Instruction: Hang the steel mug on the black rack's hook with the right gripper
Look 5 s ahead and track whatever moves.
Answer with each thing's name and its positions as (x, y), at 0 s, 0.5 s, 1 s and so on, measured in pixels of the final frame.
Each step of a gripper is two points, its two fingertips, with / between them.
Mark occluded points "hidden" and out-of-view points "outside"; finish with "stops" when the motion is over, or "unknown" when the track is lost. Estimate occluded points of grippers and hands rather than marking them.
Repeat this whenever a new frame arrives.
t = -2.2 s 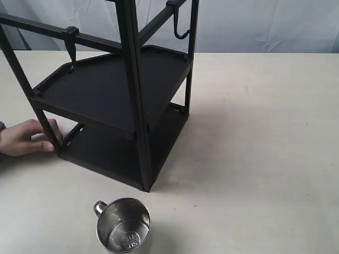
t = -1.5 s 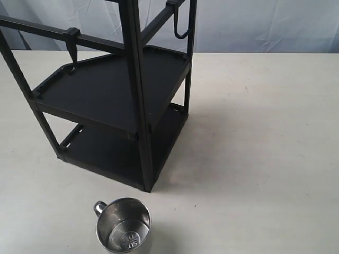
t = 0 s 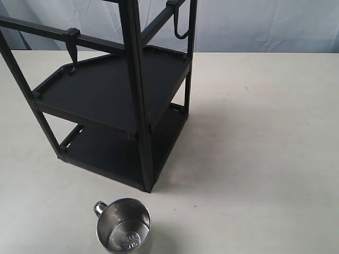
steel mug: (123, 226) (123, 226) (123, 226) (123, 226) (124, 227) (129, 234) (134, 241) (156, 208) (185, 162) (208, 120) (209, 95)
robot's right gripper: outside outside (246, 140)/(247, 136) (166, 204)/(173, 193) (151, 227)/(176, 199) (135, 226)/(161, 201) (139, 239)/(157, 221) (150, 221)/(152, 220) (226, 164)/(227, 164) (236, 109)/(237, 108) (294, 23)/(296, 23)

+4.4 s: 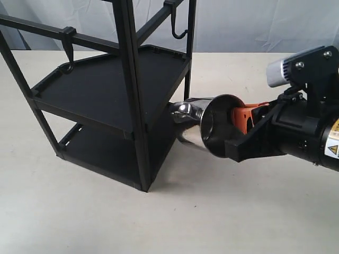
steel mug: (208, 125) (209, 100) (210, 75) (211, 50) (199, 59) (187, 68) (187, 69) (187, 70) (184, 71) (177, 68) (175, 66)
robot's right gripper: (232, 112)/(233, 111) (294, 33)/(296, 33) (264, 37)/(266, 37) (237, 45)/(239, 45) (226, 51)/(227, 51) (203, 65)/(226, 57) (205, 67)/(233, 59) (200, 72)/(228, 63) (191, 82)/(228, 67) (191, 78)/(229, 62) (211, 73)/(220, 69)

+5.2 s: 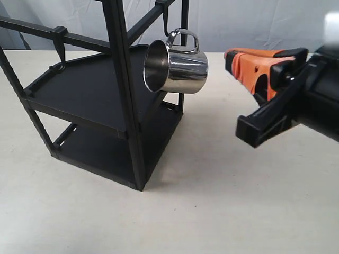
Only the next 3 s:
robot's right gripper: (232, 57)/(232, 56) (272, 21)/(273, 20) outside outside outside stops

